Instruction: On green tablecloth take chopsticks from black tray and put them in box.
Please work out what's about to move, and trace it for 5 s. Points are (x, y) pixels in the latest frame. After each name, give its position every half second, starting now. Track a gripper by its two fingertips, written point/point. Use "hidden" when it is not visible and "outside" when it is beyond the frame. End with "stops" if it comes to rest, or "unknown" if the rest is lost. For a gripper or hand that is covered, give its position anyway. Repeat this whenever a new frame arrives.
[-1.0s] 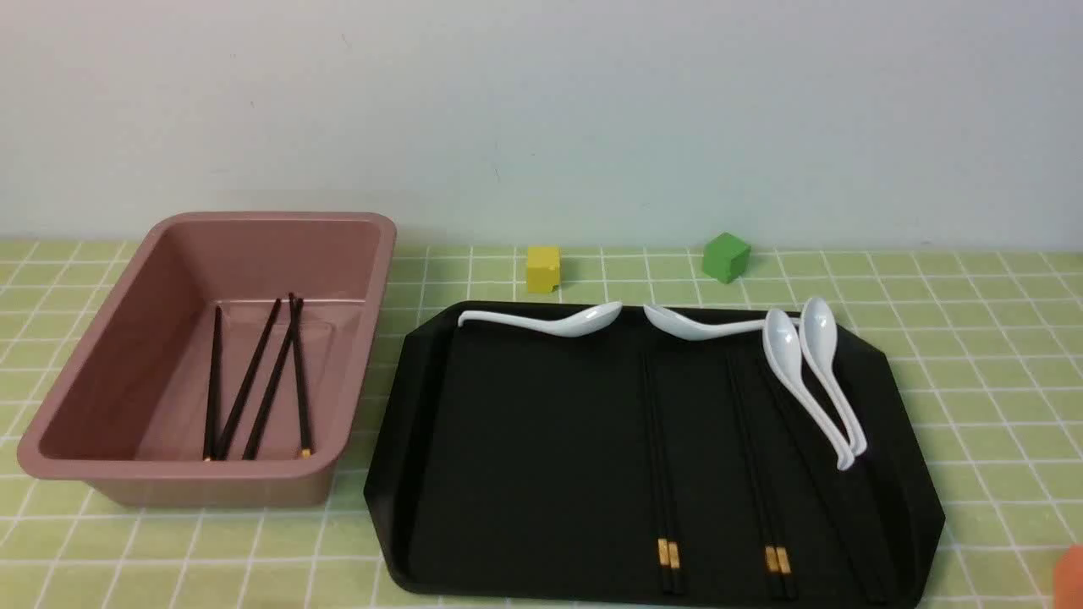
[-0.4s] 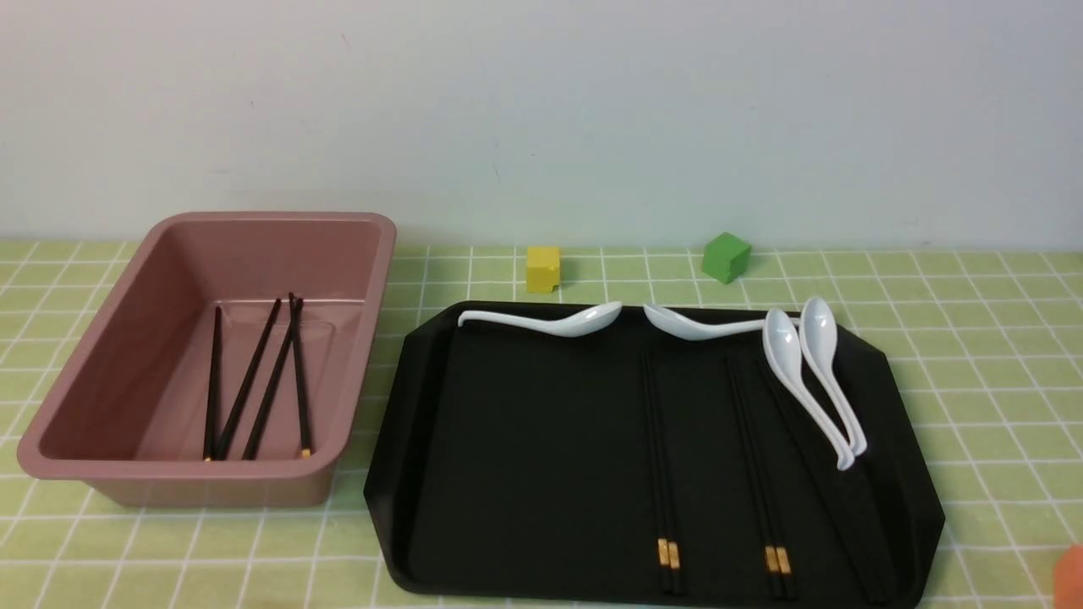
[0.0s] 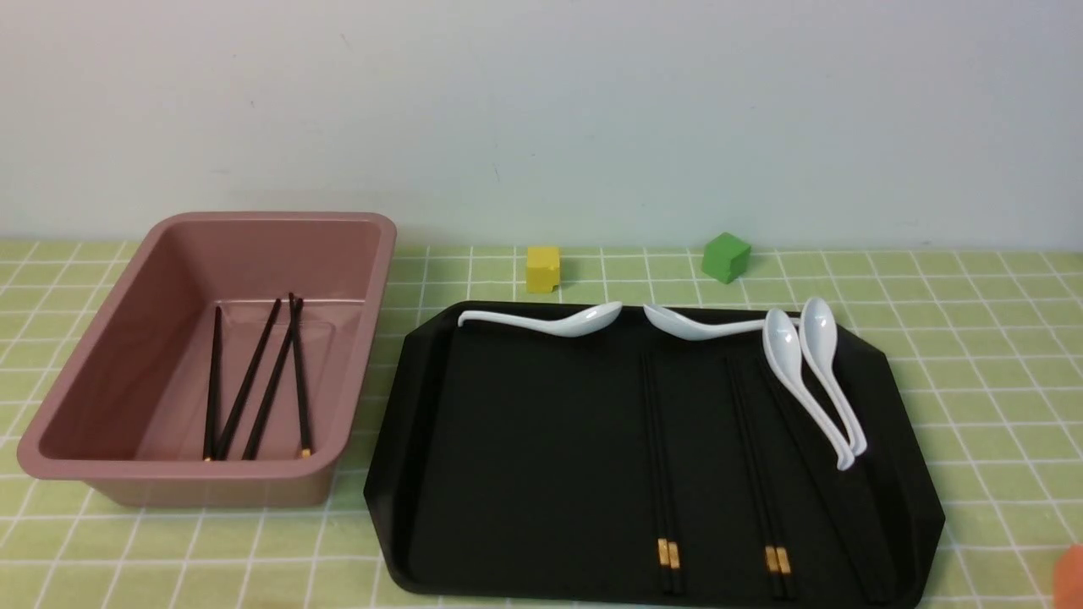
pair of black chopsticks with gold bands: (660, 470) (660, 470) (660, 470) (660, 470) (660, 470) (660, 470) (657, 470) (649, 453) (608, 351) (375, 236) (343, 297)
robot's left gripper: outside outside outside outside (224, 524)/(224, 524) (581, 491)/(597, 489) (645, 500)/(691, 497) (634, 498)/(655, 498) (646, 330)/(664, 329) (310, 253)/(328, 251) (247, 351)/(263, 349)

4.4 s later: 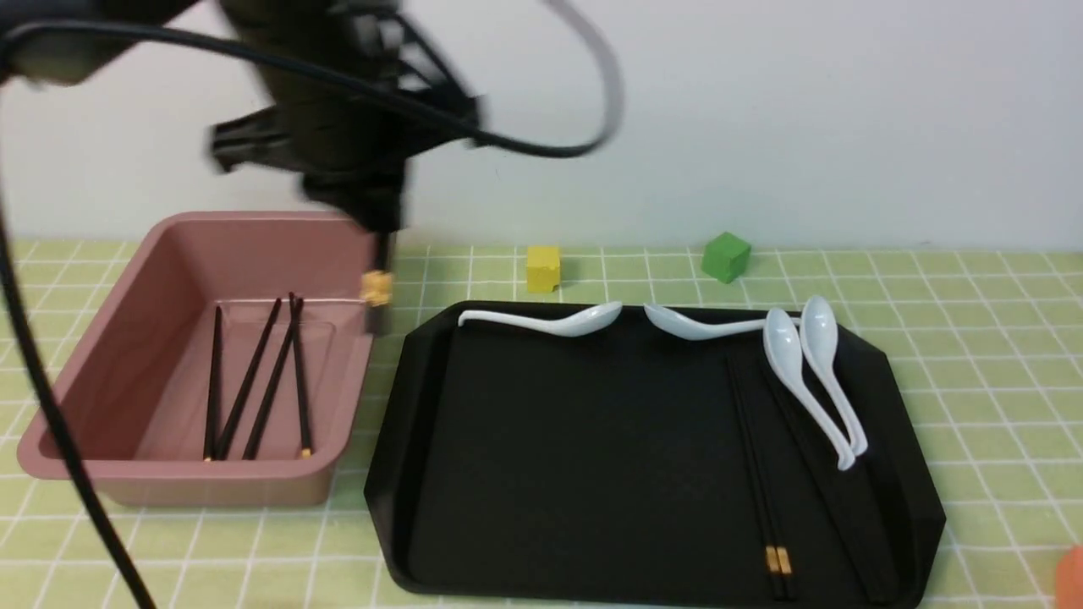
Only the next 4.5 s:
pair of black chopsticks with gold bands: (381, 223) (350, 284) (318, 346) (300, 382) stops
robot's left gripper: (368, 221)/(387, 218) (242, 341)/(259, 340) (234, 364)/(275, 361) (206, 298)/(216, 298) (135, 377)/(135, 377) (152, 499)/(152, 499) (149, 492)/(149, 492) (72, 461)/(74, 461) outside outside

